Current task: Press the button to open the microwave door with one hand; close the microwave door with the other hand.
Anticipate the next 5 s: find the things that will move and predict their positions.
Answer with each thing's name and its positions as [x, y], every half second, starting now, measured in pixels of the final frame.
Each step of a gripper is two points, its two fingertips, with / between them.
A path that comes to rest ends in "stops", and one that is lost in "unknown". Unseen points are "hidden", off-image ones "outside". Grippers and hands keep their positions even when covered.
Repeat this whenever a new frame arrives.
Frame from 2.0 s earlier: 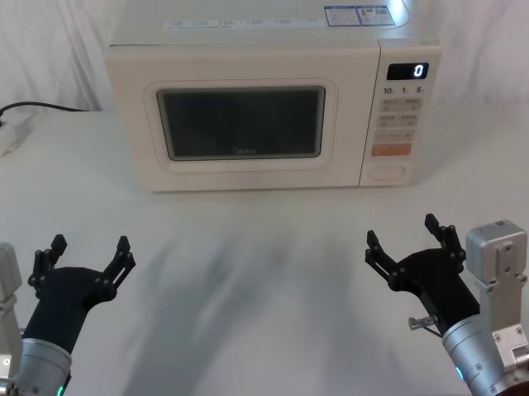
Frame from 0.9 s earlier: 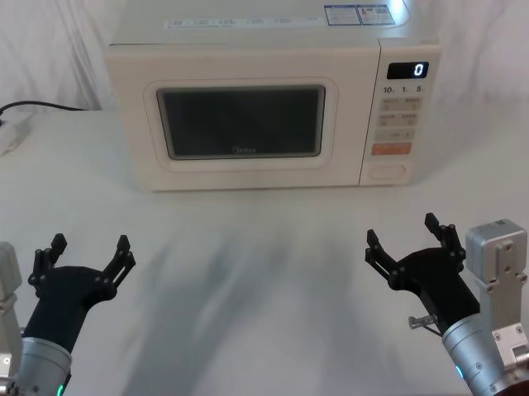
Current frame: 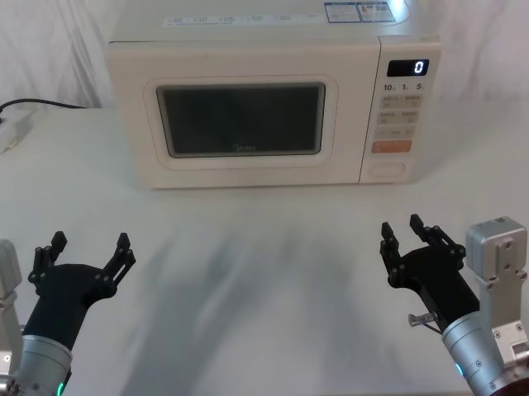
robot's right gripper: [386, 226]/[412, 219] [400, 226]/[403, 225] [399, 227]/[400, 226] [388, 218]/[390, 218] [382, 202]/[383, 202] [382, 188]/[383, 188] [388, 176]/[389, 176] [393, 173]/[394, 173] [394, 169]/[395, 169] [396, 165]/[397, 165] [397, 159]/[398, 158]

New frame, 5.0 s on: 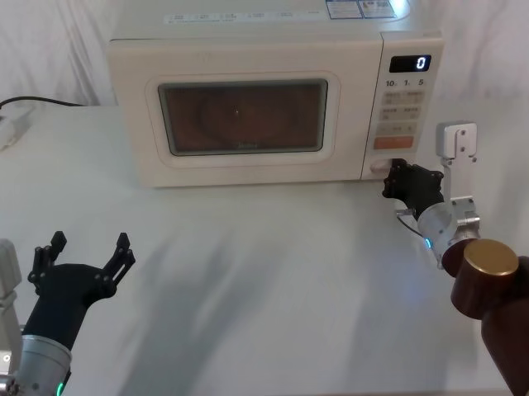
cream microwave door with window: [245, 118] [245, 118] [245, 118] [245, 118] [242, 126] [224, 161] [189, 182] [182, 185] [175, 188] stops
robot's right gripper: [397, 159]/[398, 158] [394, 160]/[395, 160] [391, 162]/[392, 162] [387, 162]/[389, 162] [383, 163]/[384, 163] [381, 164]/[382, 164] [386, 174]/[387, 174] [390, 178]/[391, 177] [393, 184]/[395, 184] [391, 187]/[392, 187] [385, 186]/[396, 185]

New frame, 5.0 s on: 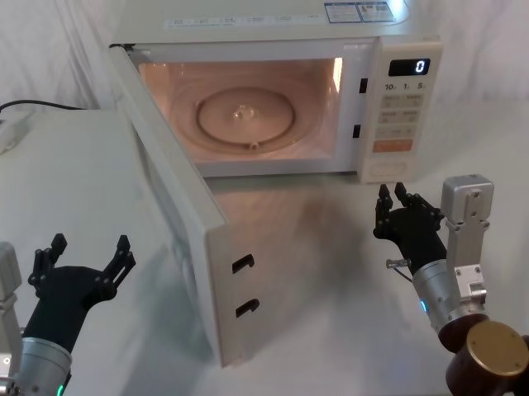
cream microwave door with window: [172, 189] [172, 189] [172, 189] [172, 189] [172, 189] [172, 189] [172, 189] [172, 189] [172, 189] [177, 187] [204, 175]
robot's left gripper: [68, 242]/[126, 243] [68, 242]/[126, 243] [71, 241]/[123, 243] [84, 242]/[110, 242] [95, 245]/[96, 245] [95, 245]/[96, 245] [92, 227]/[93, 228] [94, 202]/[96, 202] [115, 182]/[117, 182] [150, 162]/[152, 162] [185, 145]/[187, 145]
robot's right gripper: [385, 186]/[396, 185] [373, 186]/[407, 182] [366, 187]/[415, 182] stops

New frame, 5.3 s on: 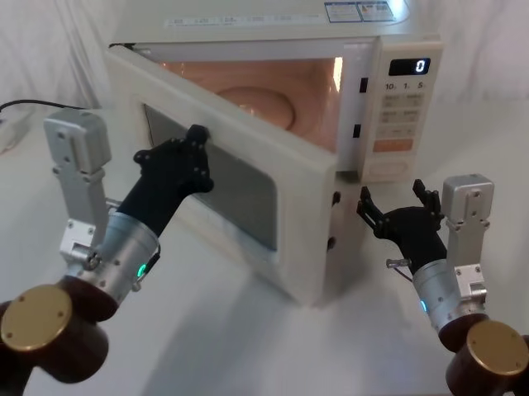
cream microwave door with window: [220, 168] [231, 155] [239, 146] [242, 139] [241, 136] [241, 136] [241, 137] [241, 138] [241, 139] [243, 134] [243, 129]
robot's left gripper: [203, 134]/[205, 134] [217, 124]/[218, 125] [244, 106]/[245, 107] [256, 99]/[257, 99] [251, 97]/[253, 98] [242, 96]/[243, 96] [241, 97]/[242, 97] [242, 98]/[243, 98] [247, 97]/[249, 97] [262, 87]/[264, 88] [266, 82]/[267, 82]
robot's right gripper: [366, 187]/[415, 182] [366, 187]/[415, 182] [366, 187]/[416, 182] [367, 187]/[417, 182] [365, 187]/[415, 182] [365, 187]/[415, 182] [365, 187]/[415, 182] [378, 182]/[429, 179] [391, 182]/[443, 181] stops

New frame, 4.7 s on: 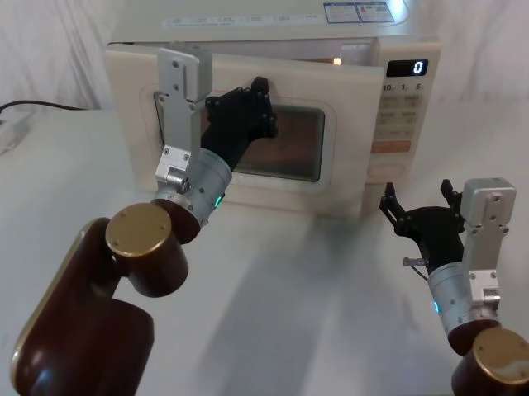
cream microwave door with window: [243, 132] [244, 126] [244, 121] [245, 118] stops
robot's left gripper: [265, 85]/[267, 86] [265, 79]/[266, 80] [260, 76]/[262, 77] [260, 77]/[261, 77] [263, 78]/[264, 78] [263, 77]/[265, 78] [263, 78]/[265, 78] [243, 96]/[244, 97] [199, 141]/[201, 141] [173, 189]/[175, 189] [170, 212]/[172, 212]

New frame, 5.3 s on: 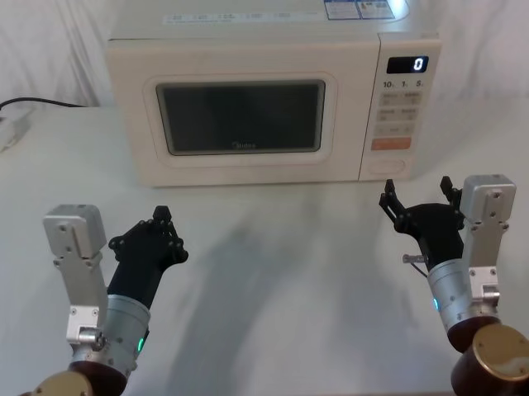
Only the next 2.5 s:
robot's left gripper: [166, 216]/[168, 216] [164, 213]/[175, 214] [153, 211]/[189, 212] [145, 212]/[197, 213] stops

